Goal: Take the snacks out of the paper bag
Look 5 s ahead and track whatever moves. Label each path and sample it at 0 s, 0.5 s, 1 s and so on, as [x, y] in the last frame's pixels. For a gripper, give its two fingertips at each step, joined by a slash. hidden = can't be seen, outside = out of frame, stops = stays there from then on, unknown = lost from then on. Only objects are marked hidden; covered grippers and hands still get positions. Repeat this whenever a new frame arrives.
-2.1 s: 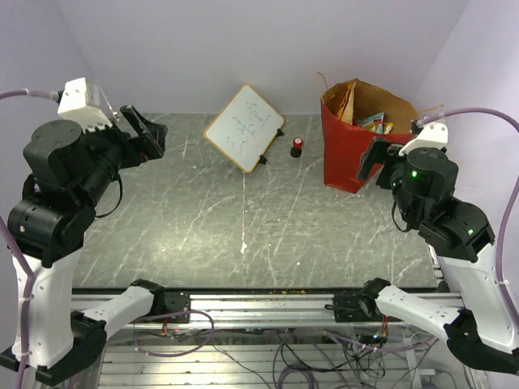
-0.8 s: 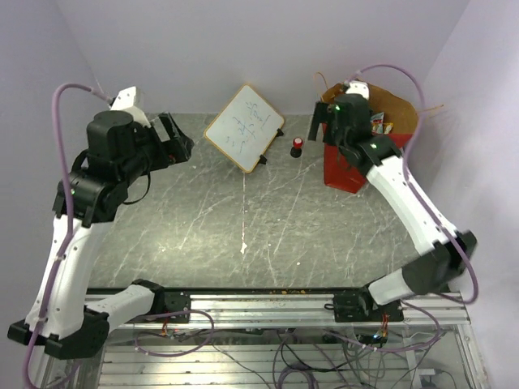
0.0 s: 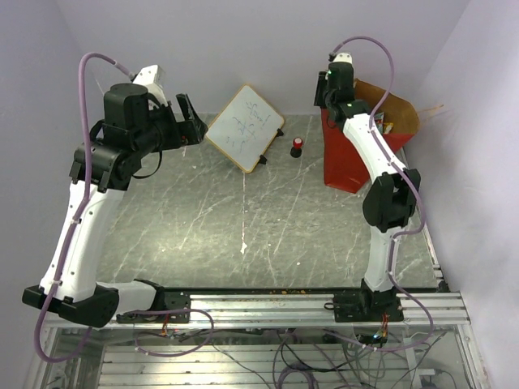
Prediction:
red paper bag: [363, 133] [367, 139] [364, 147] [355, 155] [341, 176] [332, 190] [332, 190] [332, 190] [332, 190] [331, 190] [327, 189]
tan and teal chip bag: hidden hidden [349, 131] [346, 146] [327, 170] [315, 186] [315, 186] [315, 186] [315, 186] [313, 188] [309, 193]
orange honey dijon chip bag: hidden hidden [343, 133] [340, 150] [319, 172] [305, 186] [305, 186] [305, 186] [305, 186] [303, 187] [297, 192]
teal snack pouch: [371, 126] hidden hidden hidden hidden hidden [337, 180] [337, 180] [337, 180] [335, 180] [331, 181]
robot's left gripper: [178, 132]/[207, 127] [200, 136]/[220, 129] [201, 140]/[216, 130] [206, 153]/[218, 142] [206, 173]/[216, 161] [209, 183]/[220, 169] [216, 179]/[227, 164] [218, 176]/[229, 161] [239, 157]/[251, 141] [247, 163]/[260, 150] [287, 167]/[307, 160]
robot's right gripper: [320, 96]/[328, 97] [336, 109]/[337, 109] [345, 133]/[346, 133] [346, 165]/[347, 165] [291, 187]/[292, 187] [257, 176]/[278, 172] [314, 181]/[342, 178] [341, 152]/[369, 155] [395, 146]/[421, 157] [381, 145]/[382, 145] [366, 146]/[367, 146]

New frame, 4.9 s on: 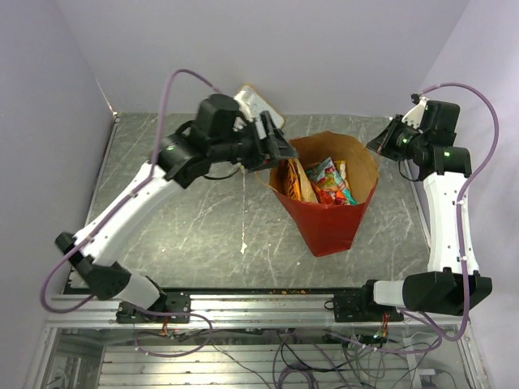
tan and teal chip bag: [309, 193] [309, 193] [308, 194] [308, 194] [308, 194] [308, 194] [308, 195] [308, 196] [303, 168] [280, 102] [210, 161]
robot's left gripper: [277, 163]/[297, 155] [296, 166]/[313, 161] [301, 168]/[313, 165] [295, 169]/[306, 166] [294, 167]/[305, 164] [295, 163]/[305, 161] [295, 167]/[304, 165] [300, 171]/[300, 171] [320, 148]/[320, 148] [295, 67]/[295, 67] [213, 87]/[213, 87]
robot's right gripper: [368, 145]/[369, 145] [363, 146]/[364, 147] [361, 145]/[361, 146] [358, 146]/[358, 146] [358, 146]/[359, 146] [359, 146]/[360, 146] [359, 146]/[360, 146] [360, 146]/[361, 146] [365, 151]/[365, 151] [367, 157]/[368, 157] [368, 158]/[369, 158]

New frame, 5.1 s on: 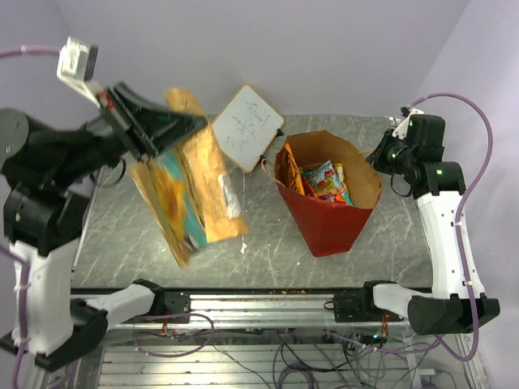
tan and teal chip bag: [190, 183] [193, 194] [158, 223] [133, 226] [124, 227] [160, 228] stops
robot's left gripper: [206, 114]/[206, 114] [189, 174]/[189, 174] [159, 198]/[159, 198] [118, 199]/[118, 199] [139, 189]/[139, 189] [179, 200]/[202, 186] [201, 206]/[216, 191] [239, 183]/[253, 170] [285, 167]/[307, 159] [279, 184]/[301, 176] [284, 182]/[301, 177]
robot's right gripper: [368, 159]/[369, 159] [366, 161]/[367, 161] [366, 162]/[367, 162] [365, 164]/[365, 164] [361, 164]/[362, 164] [359, 162]/[359, 163] [350, 167]/[351, 167] [350, 158]/[351, 158] [346, 155]/[346, 156] stops

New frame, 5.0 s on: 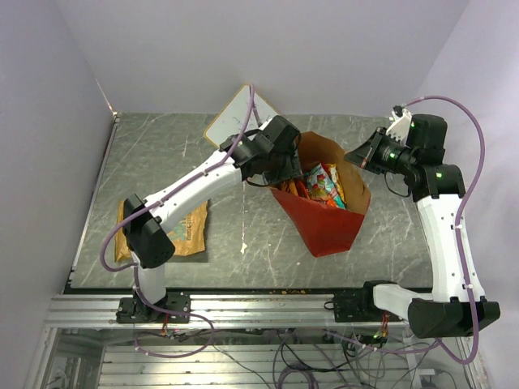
orange honey dijon chip bag: [294, 193] [295, 194] [302, 183] [298, 153] [199, 168] [204, 207] [199, 215] [198, 205] [190, 210] [176, 216] [162, 220]
robot's left gripper: [284, 182]/[302, 177] [291, 189]/[291, 189] [312, 169]/[312, 169] [314, 125]/[314, 125] [220, 129]/[220, 129] [213, 193]/[213, 193] [206, 191]/[206, 191] [198, 184]/[198, 184] [176, 197]/[176, 197] [149, 211]/[149, 211] [135, 219]/[135, 219]
robot's right gripper: [346, 156]/[346, 157] [346, 160]/[347, 160] [344, 164]/[345, 165] [346, 163]/[346, 163] [346, 163]/[347, 163] [346, 162]/[346, 162] [348, 164]/[348, 164] [346, 159]/[346, 159] [343, 162]/[343, 162] [329, 161]/[330, 161] [312, 170]/[313, 170]

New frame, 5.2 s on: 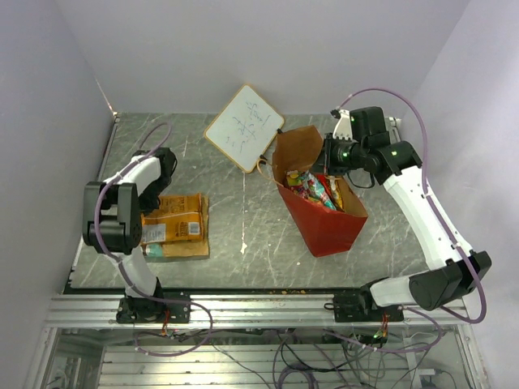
red paper bag: [318, 190] [318, 190] [317, 190] [304, 194] [300, 196] [300, 200] [301, 199] stops
teal snack pouch: [317, 191] [317, 191] [316, 191] [307, 198] [303, 201] [300, 202] [302, 201] [302, 200] [304, 192] [304, 180] [264, 142]
robot's left gripper: [131, 222]/[131, 222] [118, 220]/[142, 215] [148, 197]/[174, 180] [214, 167]/[239, 154] [256, 175]/[281, 165] [272, 186]/[297, 177] [268, 196]/[289, 189] [288, 192]/[291, 192] [295, 182]/[295, 182] [298, 162]/[298, 162] [262, 119]/[262, 119]
robot's right gripper: [311, 170]/[312, 170] [316, 168]/[317, 168] [323, 160]/[324, 160] [306, 160]/[307, 160] [301, 154]/[301, 154] [303, 155]/[304, 155] [303, 158]/[304, 158] [306, 159]/[307, 159] [328, 147]/[329, 147] [342, 147]/[342, 147] [344, 148]/[344, 148]

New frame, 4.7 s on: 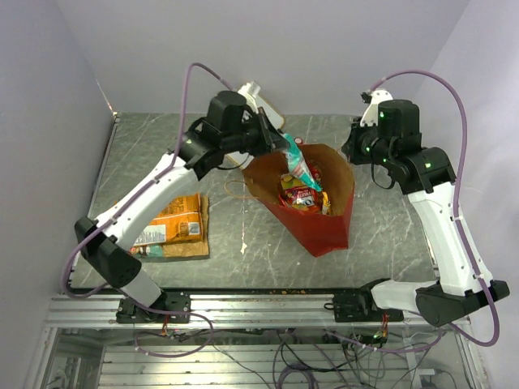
teal snack pouch: [298, 161] [230, 123] [170, 193] [159, 211] [138, 194] [135, 197] [141, 208] [150, 217] [153, 219] stops
robot's left gripper: [289, 145]/[289, 145] [222, 109]/[222, 109] [156, 174]/[156, 174] [144, 200]/[144, 200] [123, 183]/[123, 183] [131, 211]/[131, 211] [138, 222]/[138, 222] [154, 238]/[154, 238] [156, 251]/[164, 223] [140, 199]/[165, 187] [131, 211]/[157, 201]
robot's right gripper: [344, 148]/[344, 148] [343, 148]/[344, 148] [341, 149]/[342, 149] [340, 150]/[341, 150] [334, 151]/[335, 151] [332, 152]/[332, 152] [328, 153]/[329, 153] [327, 156]/[328, 155] [326, 157]/[327, 157] [324, 158]/[325, 158] [317, 160]/[317, 160]

